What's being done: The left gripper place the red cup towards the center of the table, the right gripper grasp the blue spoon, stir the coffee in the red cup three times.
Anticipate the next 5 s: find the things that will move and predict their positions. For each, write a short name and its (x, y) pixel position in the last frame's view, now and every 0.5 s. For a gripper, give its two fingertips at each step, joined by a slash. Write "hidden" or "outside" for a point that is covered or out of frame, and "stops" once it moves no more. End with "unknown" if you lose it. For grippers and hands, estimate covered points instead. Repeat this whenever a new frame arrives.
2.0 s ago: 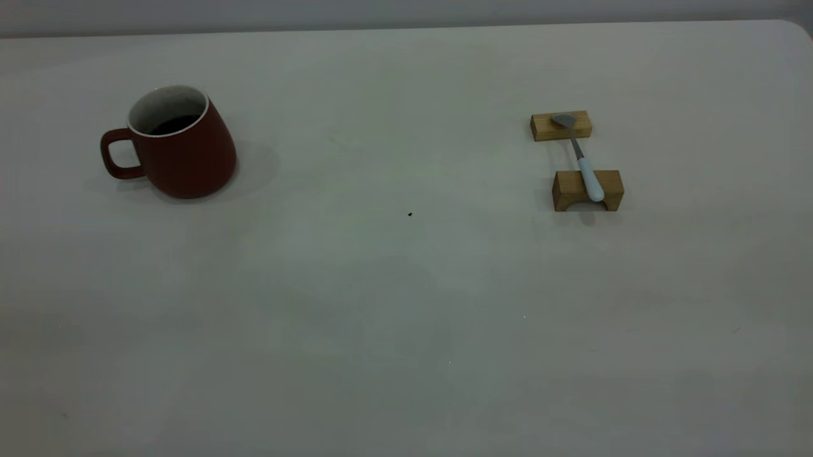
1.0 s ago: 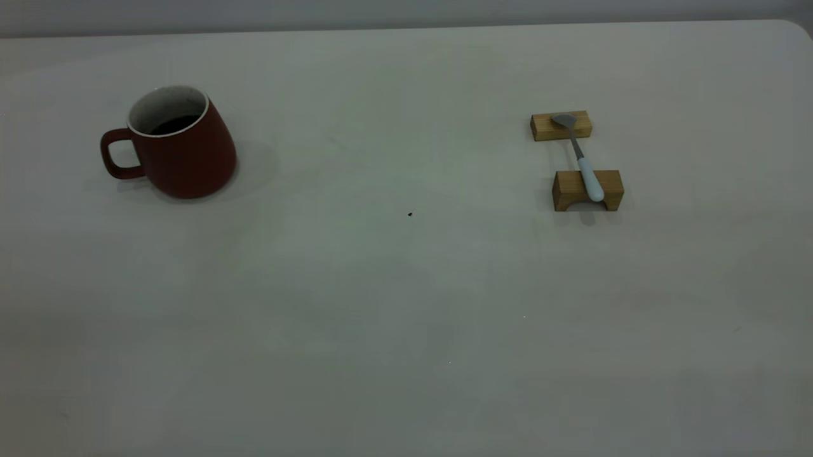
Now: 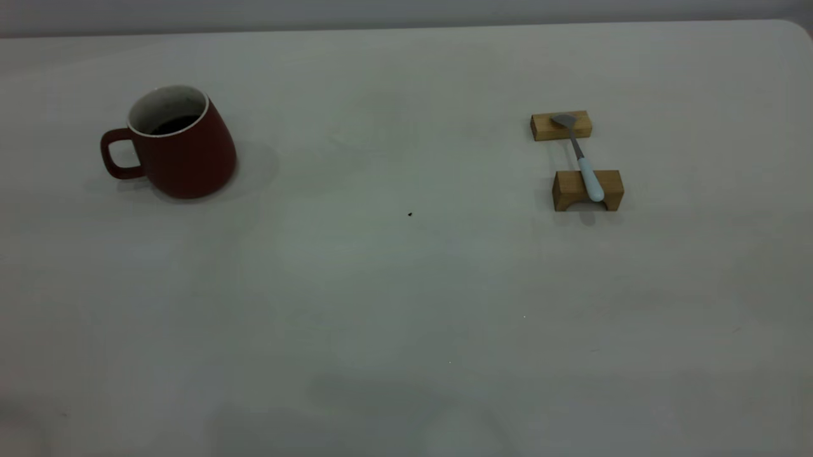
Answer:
red cup: (177, 143) (177, 143) (177, 143) (180, 142) (196, 132) (266, 139) (347, 160) (360, 165) stops
robot's left gripper: outside outside (26, 57)/(56, 93) (97, 106)/(109, 141) (137, 119)/(141, 147) (210, 120)/(209, 135) (303, 140)/(301, 156) (309, 143)/(306, 171) outside/(280, 37) outside outside

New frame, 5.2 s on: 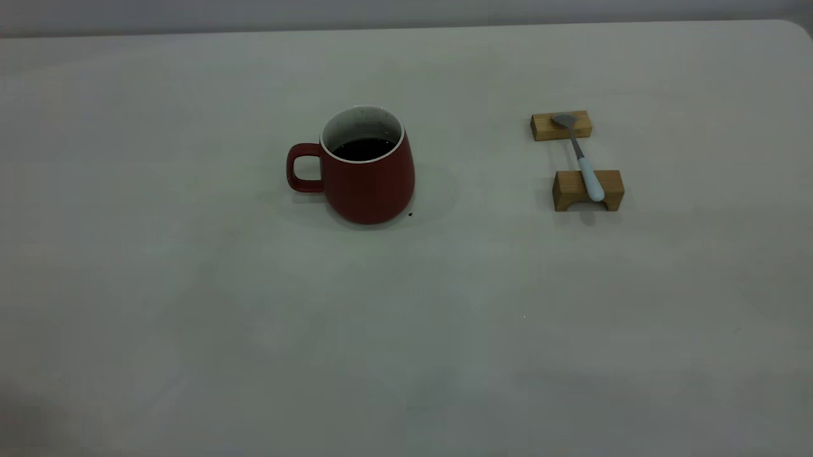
robot's right gripper: outside outside outside outside outside outside outside (750, 88)/outside (591, 182)/(661, 174) (555, 197)/(620, 188) (561, 196)/(623, 187)

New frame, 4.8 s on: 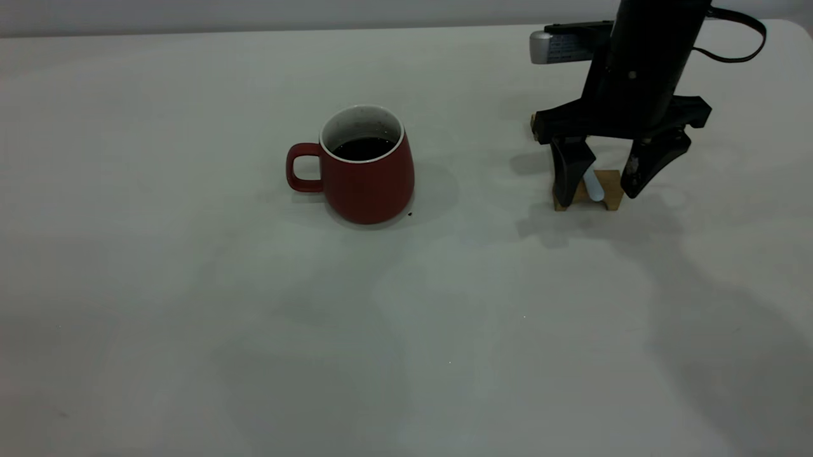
blue-handled spoon: (581, 159) (581, 159) (581, 158) (581, 125) (578, 63) hidden (300, 15) (326, 71) (361, 105) (374, 124) (376, 134)
robot's right gripper: (563, 198)/(626, 189) (572, 193)/(627, 185) (581, 201)/(630, 194) (603, 198)/(620, 195) (594, 110)/(610, 111) outside outside (265, 43)/(262, 55) (301, 54)/(299, 66) (301, 59)/(300, 71) (337, 73)/(334, 82)

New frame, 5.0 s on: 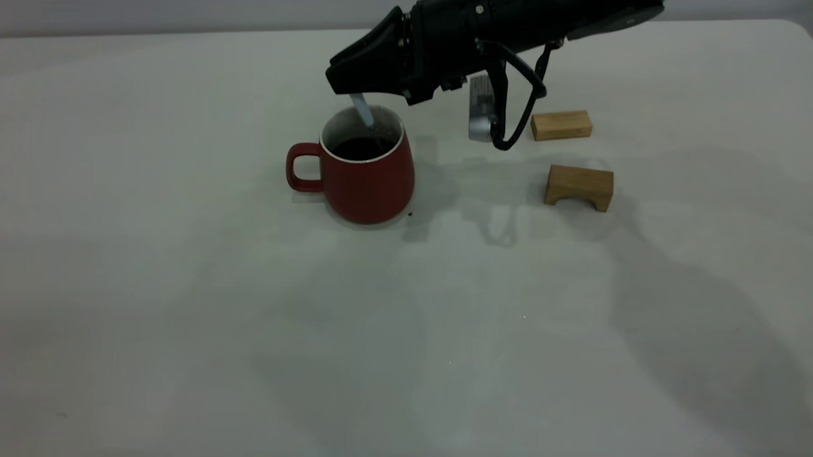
blue-handled spoon: (376, 135) (370, 124) (357, 127) (349, 135) (362, 132) (364, 133) (343, 130) stops
robot's right gripper: (338, 72)/(335, 81) (325, 62)/(324, 75) (306, 75)/(303, 84) (332, 71)/(331, 82) (315, 66)/(311, 75) (325, 78)/(323, 91) (316, 23)/(319, 70) outside outside outside outside

